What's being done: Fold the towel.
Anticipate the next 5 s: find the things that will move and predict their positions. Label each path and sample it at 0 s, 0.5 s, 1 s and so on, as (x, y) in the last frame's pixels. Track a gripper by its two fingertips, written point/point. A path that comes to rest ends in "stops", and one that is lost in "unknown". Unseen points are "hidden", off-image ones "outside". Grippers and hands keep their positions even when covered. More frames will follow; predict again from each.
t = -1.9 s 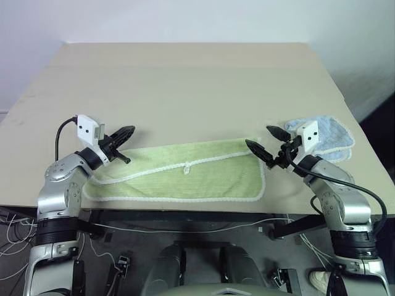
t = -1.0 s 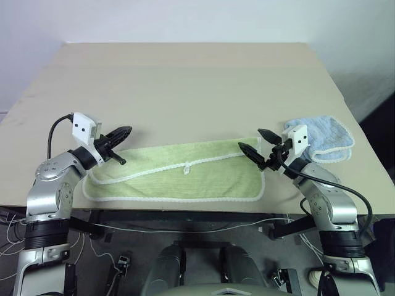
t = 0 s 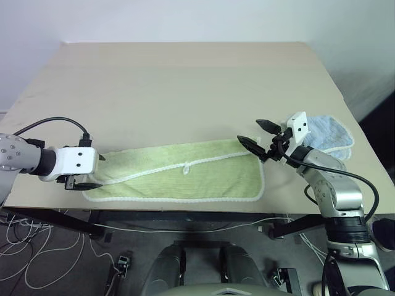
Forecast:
green towel with white trim: (179, 173) (179, 173) (179, 173) (179, 173) (179, 173) (178, 173) (177, 173) (174, 171) (173, 171) (179, 163) (184, 154)
left gripper: (106, 159)/(102, 185) (107, 165)/(99, 190) (107, 176)/(105, 186) (109, 177)/(106, 187) (111, 178)/(108, 189) (109, 186)/(108, 190) (112, 155)/(112, 158) (109, 140)/(110, 142) (107, 140)/(108, 142) (107, 128)/(108, 131) (108, 117)/(109, 119)
right gripper: (237, 136)/(256, 120) (233, 136)/(249, 120) (233, 137)/(250, 120) (233, 137)/(250, 120) (233, 136)/(251, 120) (233, 136)/(251, 120) (233, 136)/(251, 120) (243, 142)/(255, 117) (249, 154)/(253, 127) (256, 134)/(259, 117) (264, 115)/(264, 108)

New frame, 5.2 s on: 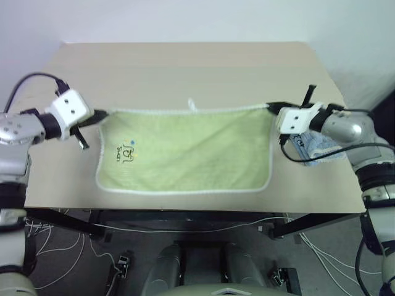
green towel with white trim: (186, 150) (188, 140) (190, 145) (191, 147) (192, 144) (193, 142) stops
left gripper: (108, 112)/(109, 115) (100, 116)/(101, 119) (96, 142)/(96, 145) (95, 157)/(96, 160) (111, 125)/(112, 128) (111, 117)/(119, 125) (104, 111)/(122, 125) (98, 104)/(120, 123) (118, 115)/(133, 137) (160, 133)/(170, 158) (169, 136)/(179, 161)
right gripper: (267, 107)/(267, 104) (276, 119)/(276, 115) (281, 149)/(282, 145) (282, 166)/(284, 163) (268, 136)/(270, 132) (269, 127)/(275, 116) (273, 124)/(284, 104) (276, 125)/(289, 102) (263, 157)/(257, 148) (266, 165)/(258, 148) (268, 157)/(263, 144)

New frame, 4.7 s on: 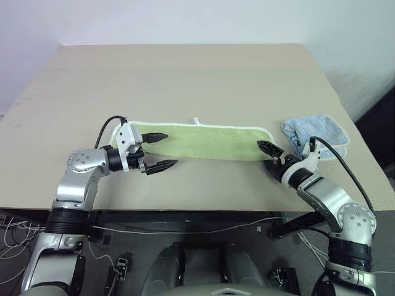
green towel with white trim: (194, 141) (195, 140) (214, 139) (198, 138) (189, 140) (186, 141) (186, 141) (186, 141) (190, 141) (179, 137) (164, 131)
left gripper: (169, 136)/(178, 160) (169, 137)/(179, 161) (168, 135)/(179, 159) (168, 134)/(180, 158) (164, 135)/(178, 158) (151, 139)/(168, 156) (132, 152)/(150, 150) (128, 156)/(140, 145) (136, 148)/(142, 131) (124, 135)/(129, 123) (108, 122)/(110, 115)
right gripper: (264, 162)/(257, 142) (270, 154)/(267, 146) (289, 140)/(287, 136) (235, 139)/(234, 136) (207, 143)/(211, 137) (198, 142)/(208, 131) (206, 140)/(209, 137) (209, 121)/(211, 119) (210, 114)/(211, 112) (214, 119)/(215, 117) (219, 125)/(220, 124)

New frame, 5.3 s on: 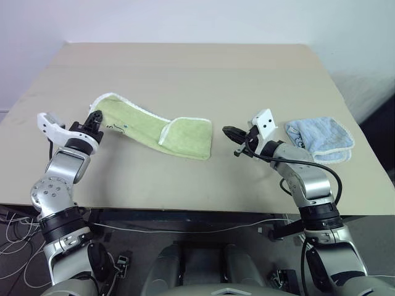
green towel with white trim: (155, 128) (180, 131) (184, 135) (183, 137) (183, 138) (182, 139) (183, 138) (187, 138) (190, 139) (194, 139) (159, 116)
left gripper: (98, 114)/(99, 111) (189, 123)/(190, 124) (202, 137)/(210, 141) (185, 129)/(196, 136) (169, 125)/(175, 128) (165, 133)/(166, 135) (154, 126)/(157, 125) (161, 139)/(167, 131) (167, 152)/(177, 138) (178, 150)/(180, 146) (145, 121)/(147, 118)
right gripper: (222, 129)/(223, 128) (227, 130)/(228, 128) (229, 131)/(230, 129) (222, 126)/(223, 124) (205, 128)/(206, 126) (199, 141)/(200, 139) (206, 136)/(208, 134) (208, 134)/(209, 131) (210, 132)/(211, 129) (211, 132)/(212, 129) (213, 130)/(214, 128)

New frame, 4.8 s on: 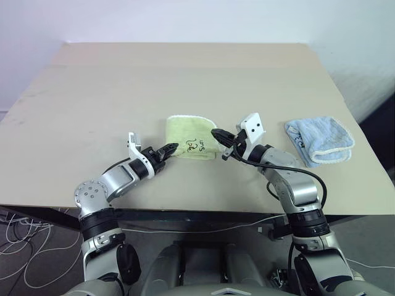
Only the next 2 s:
green towel with white trim: (193, 137) (109, 84) (51, 123) (48, 129) (45, 135)
left gripper: (177, 147)/(178, 144) (97, 83)/(99, 79) (42, 128)/(43, 125) (81, 132)/(85, 128) (120, 136)/(127, 131)

